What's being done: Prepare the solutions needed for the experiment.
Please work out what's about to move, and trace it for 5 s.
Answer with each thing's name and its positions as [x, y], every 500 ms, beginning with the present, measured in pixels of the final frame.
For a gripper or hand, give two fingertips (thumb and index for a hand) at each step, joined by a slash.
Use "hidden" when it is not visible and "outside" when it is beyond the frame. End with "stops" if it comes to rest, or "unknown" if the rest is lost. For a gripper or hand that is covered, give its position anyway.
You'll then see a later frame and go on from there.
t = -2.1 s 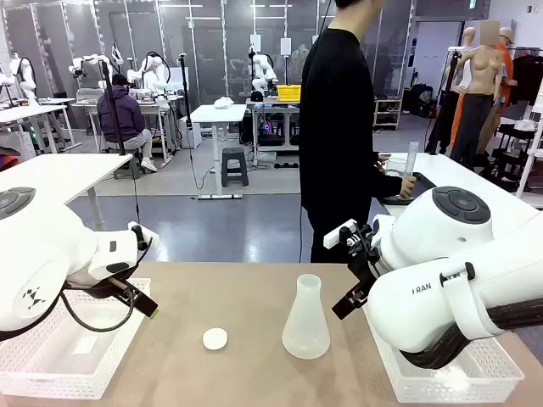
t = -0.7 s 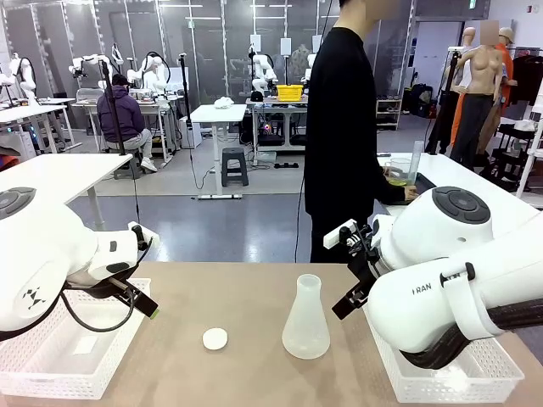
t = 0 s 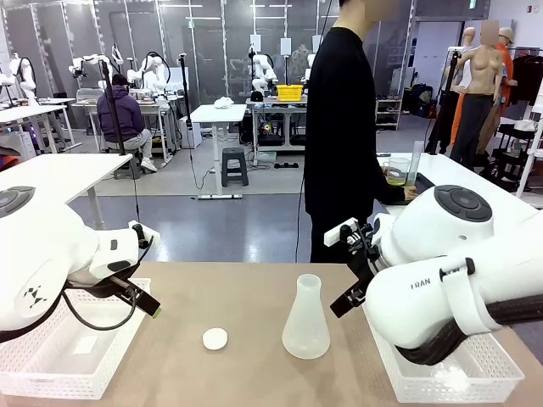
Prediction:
robot's left gripper: [156, 313]/[128, 295] [166, 296]/[139, 288] [148, 261]/[138, 272] [149, 265]/[137, 275] [145, 239]/[148, 264] [122, 234]/[139, 268] stops
robot's right gripper: [366, 291]/[336, 311] [355, 278]/[320, 284] [345, 259]/[324, 237] [345, 264]/[323, 244] [347, 265]/[327, 241] [346, 260]/[343, 223] [349, 260]/[350, 221] [349, 261]/[349, 224] [382, 264]/[360, 253] [390, 266]/[367, 259] [403, 260]/[384, 266]

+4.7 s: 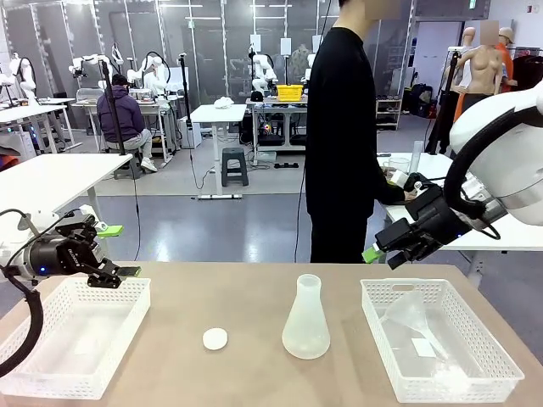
plastic graduated cylinder: [413, 169] [413, 169] [410, 167] [407, 166] [360, 164] [298, 169] [245, 178] [227, 192] [223, 209] [217, 220] [209, 222]
clear plastic beaker: [397, 172] [397, 172] [397, 172] [397, 172] [386, 172] [345, 179] [300, 185] [291, 200] [301, 223] [301, 236] [288, 231]
hand on the left: [412, 187]/[418, 195] [412, 187]/[418, 195] [409, 183]/[414, 189] [405, 178]/[411, 182] [362, 174]/[365, 183] [301, 177]/[303, 186] [249, 185]/[249, 195] [232, 199]/[231, 211] [230, 217]/[226, 229] [225, 229]/[221, 241] [218, 232]/[216, 242]
hand on the right: [390, 169]/[395, 171] [388, 168]/[393, 171] [389, 162]/[395, 166] [390, 156]/[396, 160] [382, 154]/[390, 159] [346, 160]/[355, 166] [306, 166]/[315, 175] [299, 178]/[309, 189] [309, 198]/[321, 210] [309, 208]/[322, 220] [294, 203]/[307, 215]
robot's right gripper: [389, 266]/[366, 258] [412, 248]/[401, 265] [412, 245]/[407, 264] [414, 243]/[415, 265] [413, 242]/[422, 265] [406, 252]/[419, 274] [404, 268]/[422, 283] [405, 285]/[424, 298] [406, 296]/[425, 308] [411, 302]/[425, 310] [416, 308]/[422, 311]

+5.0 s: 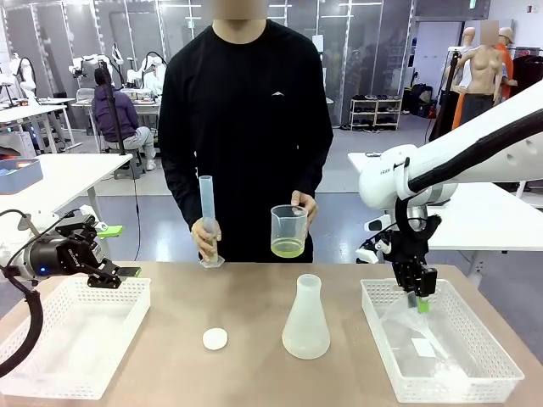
translucent plastic funnel: [412, 321] [412, 308] [411, 296] [417, 261] [428, 212] [433, 212] [438, 212] [428, 214] [397, 215] [349, 220] [316, 226]
clear plastic beaker: [288, 231] [287, 232] [285, 232] [279, 236] [271, 243] [270, 242] [269, 241] stops
hand on the left: [218, 232]/[216, 242] [216, 236]/[214, 246] [214, 239]/[212, 250] [214, 241]/[211, 252] [215, 242]/[210, 253] [213, 241]/[209, 252] [212, 241]/[208, 251] [213, 240]/[209, 250] [214, 239]/[211, 250] stops
hand on the right: [294, 203]/[307, 215] [292, 204]/[305, 214] [289, 204]/[303, 213] [284, 208]/[299, 217] [279, 214]/[293, 225] [278, 213]/[291, 224] [277, 212]/[290, 223] [276, 211]/[290, 222] [276, 211]/[290, 221] stops
robot's right gripper: [416, 308]/[422, 311] [421, 309]/[421, 309] [420, 301]/[421, 301] [422, 258]/[422, 259] [436, 221]/[437, 222] [448, 222]/[448, 224] [445, 223]/[445, 225] [447, 222]/[447, 224] [405, 226]/[405, 228] [353, 226]/[354, 228] [324, 235]/[325, 237]

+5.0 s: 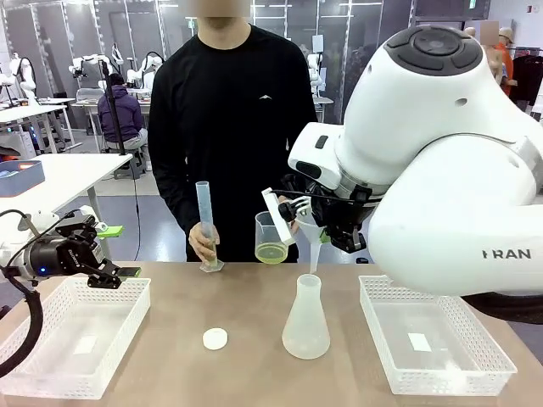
translucent plastic funnel: [316, 226] [312, 231] [315, 240] [311, 250] [307, 260] [308, 266] stops
robot's right gripper: [324, 235]/[325, 237] [320, 238]/[321, 240] [324, 245]/[325, 247] [323, 257]/[323, 259] [316, 267]/[317, 269] [314, 275]/[315, 277] [314, 275]/[317, 283] [311, 267]/[322, 295] [310, 263]/[326, 300] [310, 262]/[326, 300] [311, 244]/[327, 284]

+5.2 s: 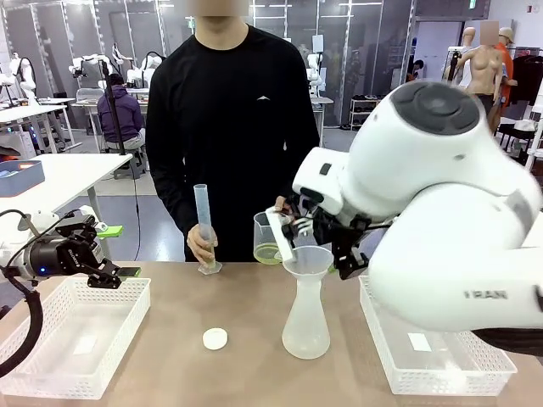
plastic graduated cylinder: [205, 229] [207, 229] [210, 230] [212, 232] [222, 229] [232, 227] [242, 232] [242, 232] [243, 231] [243, 226] [244, 220]
clear plastic beaker: [271, 238] [274, 237] [281, 236] [292, 234] [312, 226] [331, 217] [341, 221] [344, 224] [347, 223] [348, 219] [348, 216]
hand on the left: [216, 240]/[212, 250] [217, 240]/[214, 250] [219, 240]/[215, 250] [219, 241]/[216, 251] [224, 231]/[223, 246] [228, 222]/[229, 242] [238, 223]/[234, 246] [240, 223]/[232, 244] [241, 220]/[232, 241] [242, 215]/[231, 236] [243, 209]/[231, 229]
hand on the right: [277, 210]/[292, 220] [281, 209]/[295, 218] [286, 208]/[300, 216] [297, 206]/[309, 213] [315, 196]/[329, 203] [333, 187]/[348, 194] [338, 189]/[350, 195] [335, 195]/[346, 199] [331, 197]/[343, 199] [327, 194]/[338, 196] [321, 192]/[331, 193]
robot's right gripper: [318, 225]/[332, 267] [359, 233]/[362, 270] [422, 249]/[409, 268] [424, 254]/[409, 271] [403, 266]/[391, 267] [403, 255]/[405, 228] [411, 264]/[409, 233] [407, 271]/[405, 239] stops

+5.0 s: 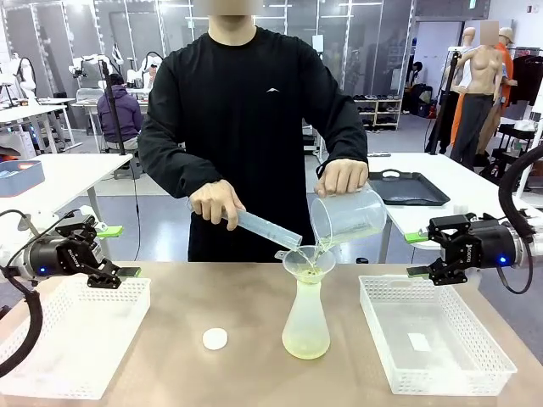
plastic graduated cylinder: [244, 220] [247, 216] [248, 215] [243, 218] [225, 224] [214, 223] [218, 223] [268, 214] [346, 233] [386, 265] [391, 275]
clear plastic beaker: [348, 216] [342, 216] [343, 216] [335, 217] [316, 229] [306, 233] [310, 232] [358, 234] [412, 265] [428, 294] [428, 300]
hand on the left: [243, 209]/[231, 229] [247, 204]/[233, 223] [248, 204]/[233, 222] [239, 209]/[233, 229] [226, 222]/[224, 238] [221, 227]/[218, 237] [225, 227]/[223, 236] [275, 219]/[278, 231] [352, 239]/[355, 254] [387, 271]/[388, 285] [303, 247]/[302, 259]
hand on the right: [321, 192]/[331, 193] [309, 197]/[315, 196] [308, 198]/[314, 197] [323, 188]/[332, 192] [321, 198]/[332, 207] [311, 206]/[322, 214] [313, 206]/[324, 212] [356, 208]/[366, 212] [403, 228]/[416, 234] [423, 256]/[439, 264] [375, 256]/[387, 261]
robot's right gripper: [408, 271]/[406, 239] [408, 271]/[405, 239] [408, 271]/[405, 239] [408, 271]/[405, 239] [408, 271]/[405, 239] [408, 271]/[405, 239] [408, 271]/[405, 239] [416, 266]/[405, 238] [413, 257]/[389, 235] [411, 250]/[383, 225] [410, 249]/[382, 225]

